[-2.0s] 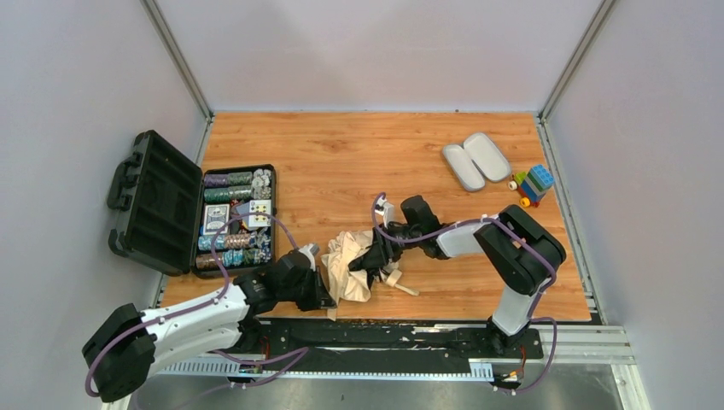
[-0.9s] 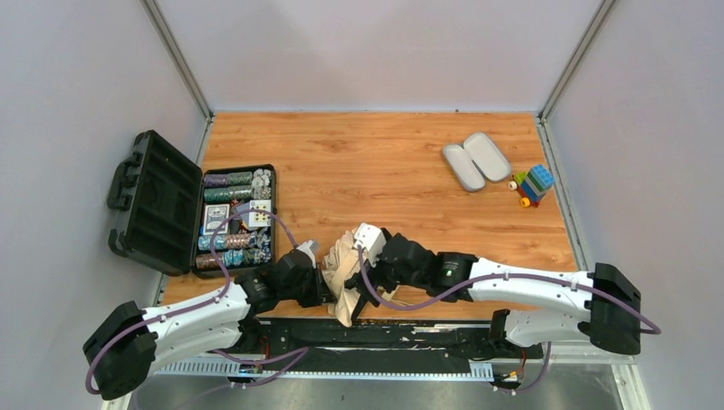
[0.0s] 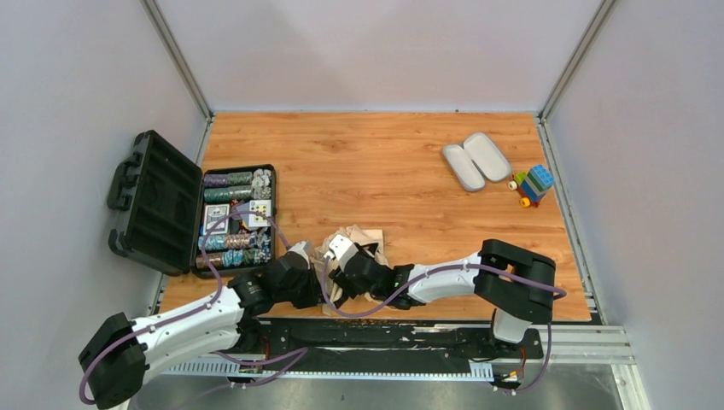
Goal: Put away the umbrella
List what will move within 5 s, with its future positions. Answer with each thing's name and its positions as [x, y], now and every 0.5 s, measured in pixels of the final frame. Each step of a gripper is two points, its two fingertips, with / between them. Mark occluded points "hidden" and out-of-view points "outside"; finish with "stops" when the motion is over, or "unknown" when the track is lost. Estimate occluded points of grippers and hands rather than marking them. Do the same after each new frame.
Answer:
robot's left gripper: [329, 300]/[329, 300] [314, 304]/[314, 304] [328, 310]/[328, 310] [330, 304]/[330, 304] [330, 304]/[330, 304] [329, 303]/[329, 303] [322, 304]/[322, 304] [327, 308]/[327, 308] [340, 305]/[340, 305] stops
robot's right gripper: [345, 280]/[357, 265] [349, 276]/[356, 266] [356, 274]/[360, 270] [367, 277]/[382, 267] [359, 291]/[379, 262] [345, 295]/[361, 264] [351, 277]/[357, 270] [356, 274]/[360, 270] [359, 270]/[366, 266] [374, 273]/[393, 265] [355, 292]/[372, 258]

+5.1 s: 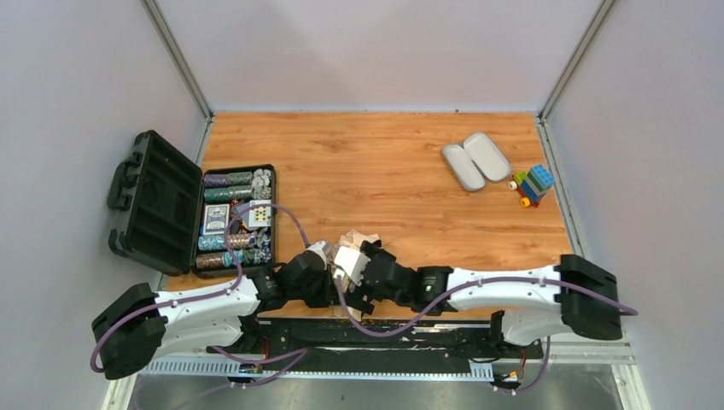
beige folding umbrella: [360, 268] [356, 265] [354, 262] [358, 262] [358, 263] [358, 263] [359, 263] [360, 262] [358, 258] [350, 256] [351, 259]
robot's left gripper: [340, 302]/[340, 302] [336, 301]/[336, 301] [317, 307]/[317, 307] [333, 313]/[333, 313] [336, 306]/[336, 306] [343, 300]/[343, 300] [344, 298]/[344, 298] [344, 298]/[344, 298] [339, 300]/[339, 300] [331, 306]/[331, 306] [334, 304]/[334, 304]
robot's right gripper: [353, 294]/[367, 260] [345, 290]/[359, 265] [352, 273]/[355, 267] [354, 267]/[357, 266] [355, 266]/[364, 263] [369, 265]/[390, 258] [371, 272]/[393, 250] [362, 286]/[376, 253] [366, 269]/[372, 260] [345, 264]/[350, 261] [347, 267]/[362, 260]

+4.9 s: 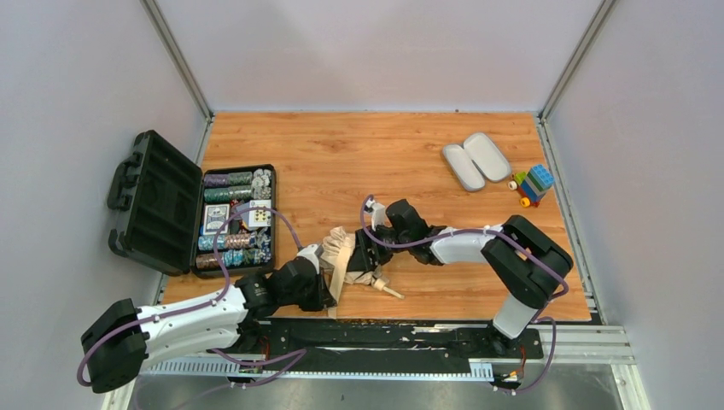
robot's right gripper: [347, 266]/[360, 260] [363, 268]/[385, 256] [357, 277]/[375, 247] [360, 294]/[369, 261] [358, 266]/[361, 262] [345, 272]/[348, 272] [347, 270]/[364, 268] [350, 268]/[368, 249] [348, 304]/[356, 269] [347, 279]/[357, 263] [350, 267]/[354, 262]

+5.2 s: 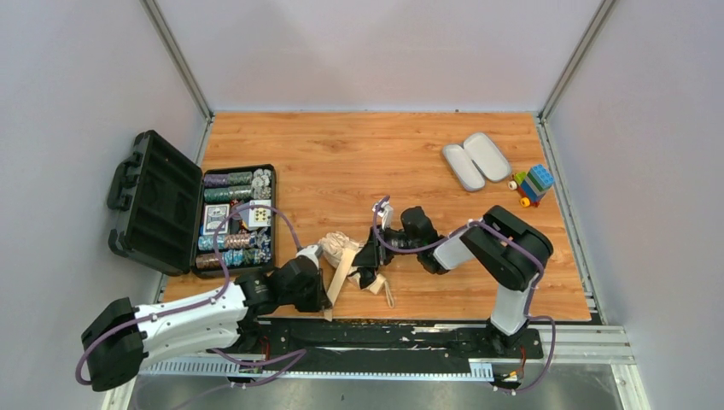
robot's left gripper: [331, 305]/[331, 305] [332, 296]/[332, 296] [337, 293]/[337, 293] [336, 294]/[336, 294] [334, 295]/[334, 295] [331, 302]/[331, 302] [331, 303]/[331, 303] [334, 298]/[334, 298] [341, 293]/[341, 293] stops
robot's right gripper: [351, 262]/[354, 261] [355, 260]/[360, 258] [371, 260]/[388, 251] [348, 290]/[362, 257] [351, 278]/[356, 267] [359, 275]/[363, 273] [356, 279]/[359, 280] [366, 276]/[381, 274] [359, 278]/[374, 257] [349, 297]/[363, 266] [347, 291]/[359, 267]

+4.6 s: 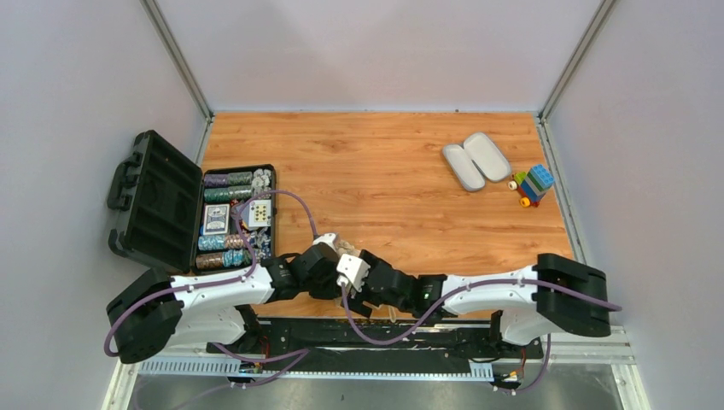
robot's right gripper: [349, 298]/[361, 268] [350, 284]/[359, 269] [355, 271]/[361, 265] [352, 283]/[356, 283] [354, 282]/[364, 280] [369, 272]/[386, 266] [355, 282]/[371, 262] [346, 291]/[361, 271] [345, 294]/[360, 273] [348, 283]/[356, 273] [345, 281]/[349, 280]

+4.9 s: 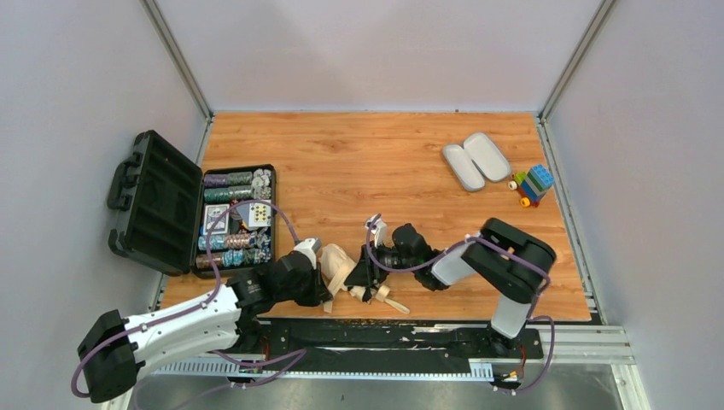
beige folding umbrella: [347, 271] [349, 274] [351, 277] [353, 278] [352, 276] [353, 272] [361, 282] stops
robot's left gripper: [332, 297]/[332, 297] [336, 296]/[336, 296] [337, 294]/[337, 294] [338, 294]/[338, 294] [337, 294]/[337, 294] [338, 282]/[338, 282] [345, 295]/[345, 295] [342, 298]/[342, 298] [344, 297]/[344, 297] [343, 296]/[343, 296] [335, 291]/[335, 291]
robot's right gripper: [345, 280]/[350, 277] [350, 282]/[355, 280] [357, 277]/[375, 267] [347, 303]/[364, 274] [353, 291]/[361, 278] [357, 280]/[363, 276] [359, 288]/[361, 289] [366, 278]/[376, 276] [357, 288]/[368, 272] [357, 295]/[369, 276] [360, 293]/[364, 286]

